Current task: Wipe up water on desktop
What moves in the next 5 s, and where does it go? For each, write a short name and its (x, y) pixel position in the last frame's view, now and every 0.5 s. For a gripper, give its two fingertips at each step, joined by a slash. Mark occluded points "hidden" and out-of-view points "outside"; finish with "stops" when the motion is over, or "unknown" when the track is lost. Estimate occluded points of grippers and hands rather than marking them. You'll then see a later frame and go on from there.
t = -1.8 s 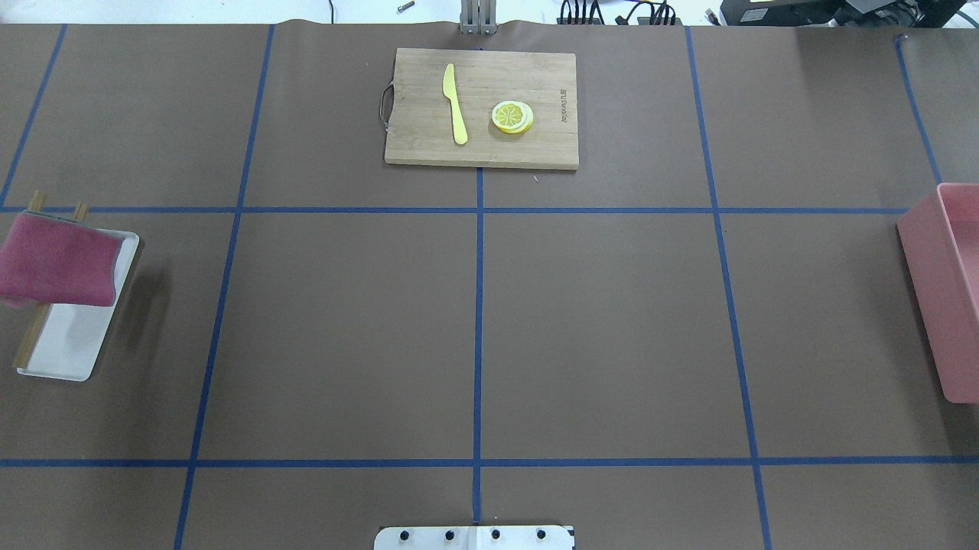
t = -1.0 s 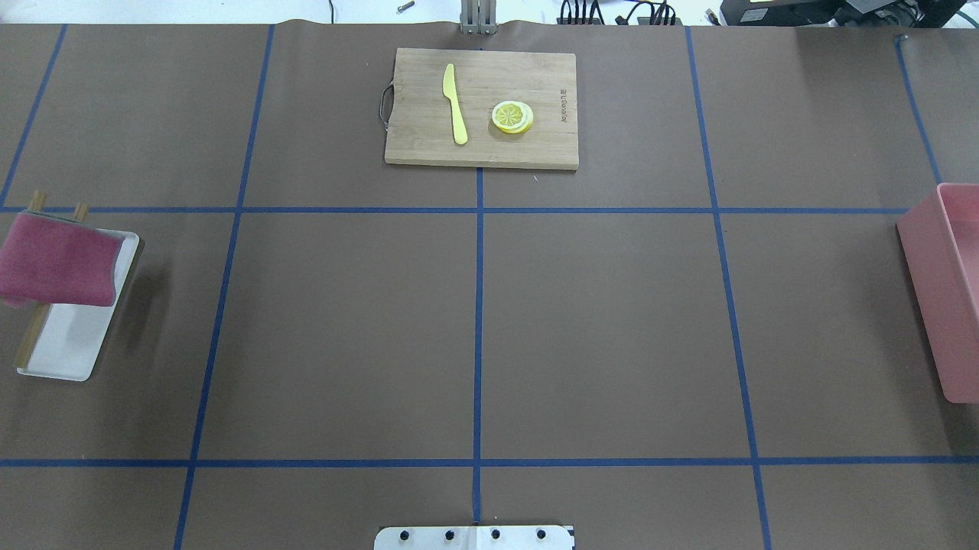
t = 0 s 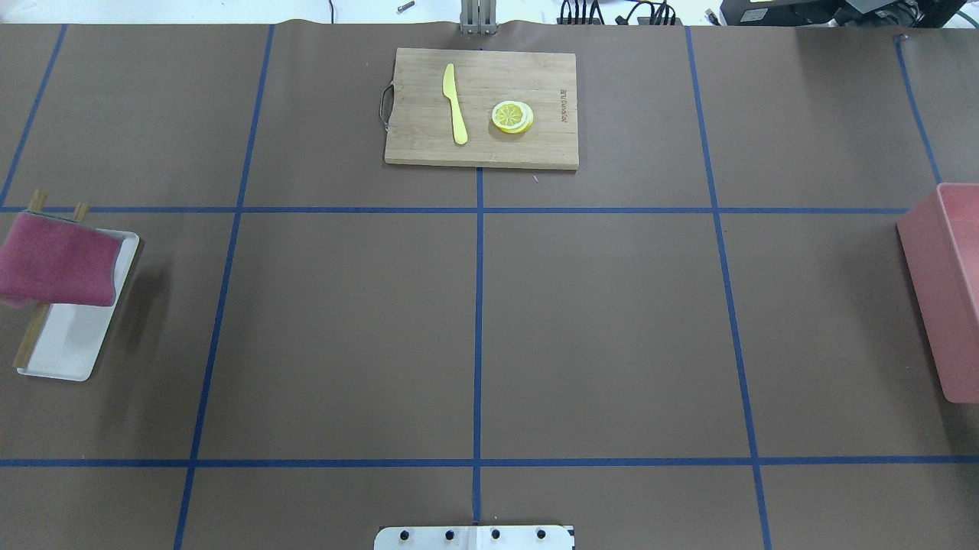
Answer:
pink cloth: (58, 260) (58, 260) (58, 260) (58, 260) (60, 260) (63, 261) (60, 259) (42, 216) (25, 151) (58, 125) (154, 126)
robot's left gripper: outside outside outside outside/(3, 260) outside/(14, 267) (1, 264)/(8, 266) (1, 264)/(2, 264) outside outside (5, 107)/(7, 107) (135, 119)/(137, 119)

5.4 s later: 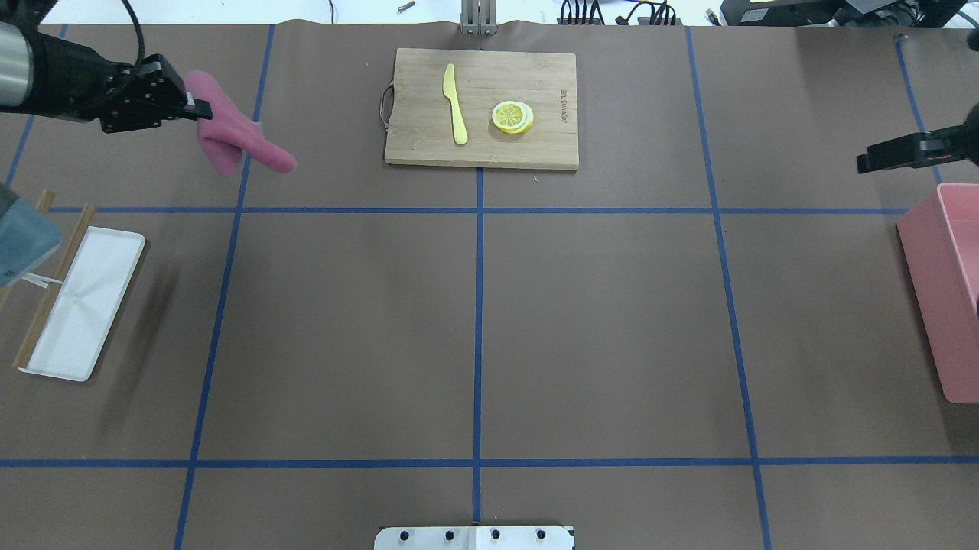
pink cloth: (236, 130) (344, 151) (420, 180) (459, 218) (486, 236) (494, 241) (497, 243) (495, 241) (493, 256) (494, 275) (515, 240)
robot's left gripper: (209, 114)/(210, 113) (330, 124)/(331, 123) (399, 155)/(401, 154) (439, 196)/(440, 195) (467, 215)/(469, 214) (481, 219)/(482, 218) (484, 222)/(486, 221) (485, 222)/(486, 221) (478, 223)/(480, 222) (410, 223)/(455, 199) (316, 188)/(372, 178)
robot's right gripper: (857, 165)/(924, 156) (646, 195)/(707, 170) (562, 254)/(619, 213) (550, 267)/(601, 224) (533, 283)/(584, 238) (520, 296)/(570, 250) (525, 281)/(556, 252) (543, 257)/(548, 252) (548, 248)/(549, 247) (554, 228)/(555, 227) (574, 195)/(576, 195)

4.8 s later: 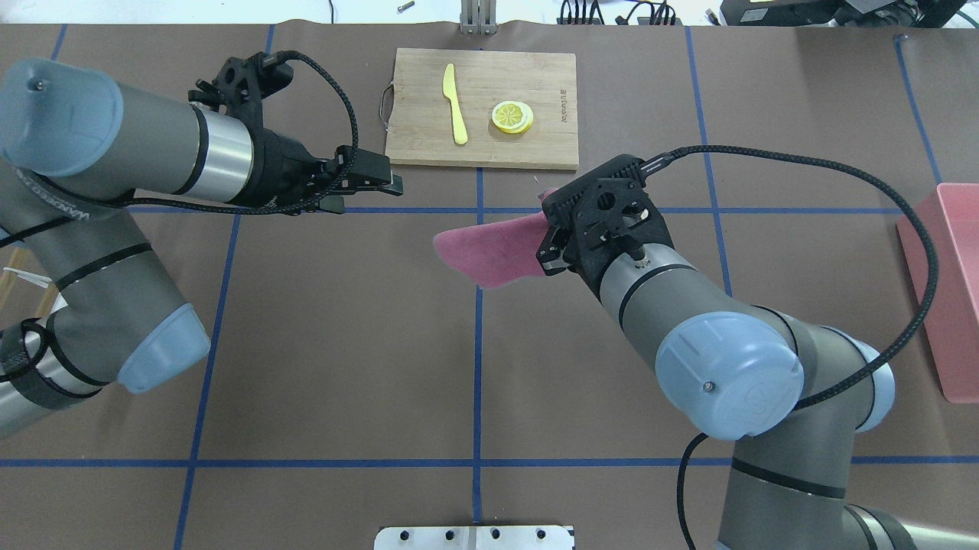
pink cloth: (499, 249) (550, 221) (615, 204) (661, 190) (729, 189) (815, 237) (808, 246) (754, 241) (717, 244) (734, 253) (770, 261)
robot's left gripper: (347, 204)/(400, 187) (239, 150)/(298, 154) (48, 114)/(111, 141) outside outside outside outside outside outside stops
robot's right gripper: (566, 206)/(567, 205) (600, 180)/(601, 180) (658, 169)/(660, 168) (703, 158)/(705, 158) (778, 162)/(780, 161) (880, 222)/(882, 221) (842, 214)/(843, 213) (713, 207)/(714, 206) (676, 226)/(677, 226) (805, 272)/(807, 272) (911, 283)/(913, 283)

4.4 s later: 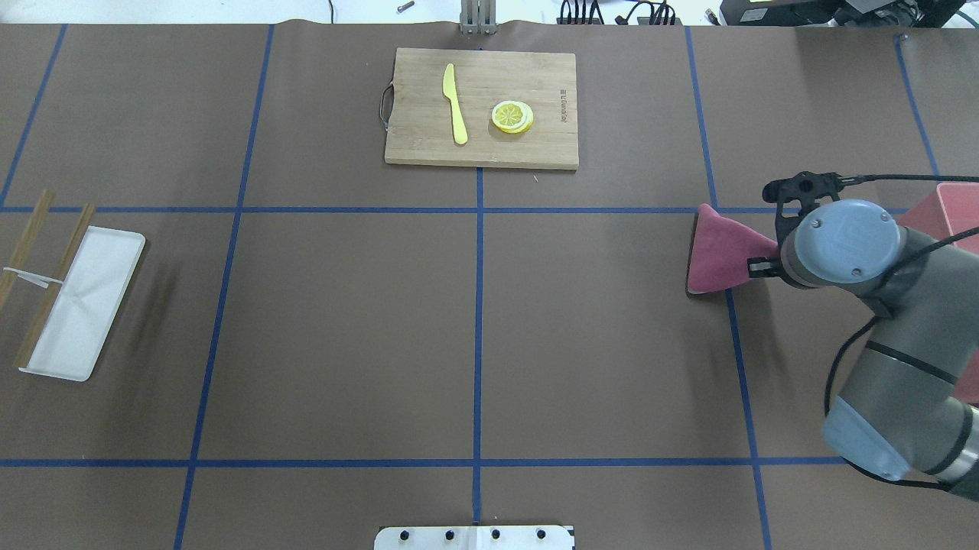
pink cloth: (728, 252) (764, 260) (800, 267) (749, 273) (685, 277) (768, 303) (811, 318) (799, 319) (757, 264) (806, 182) hidden
robot's right gripper: (785, 267)/(786, 267) (902, 284)/(904, 284) (870, 257)/(871, 257) (740, 256)/(741, 256) (701, 284)/(703, 284) (829, 330)/(831, 330) (925, 349)/(927, 349) (838, 318)/(840, 318) (759, 260)/(761, 260) (857, 156)/(858, 156) outside

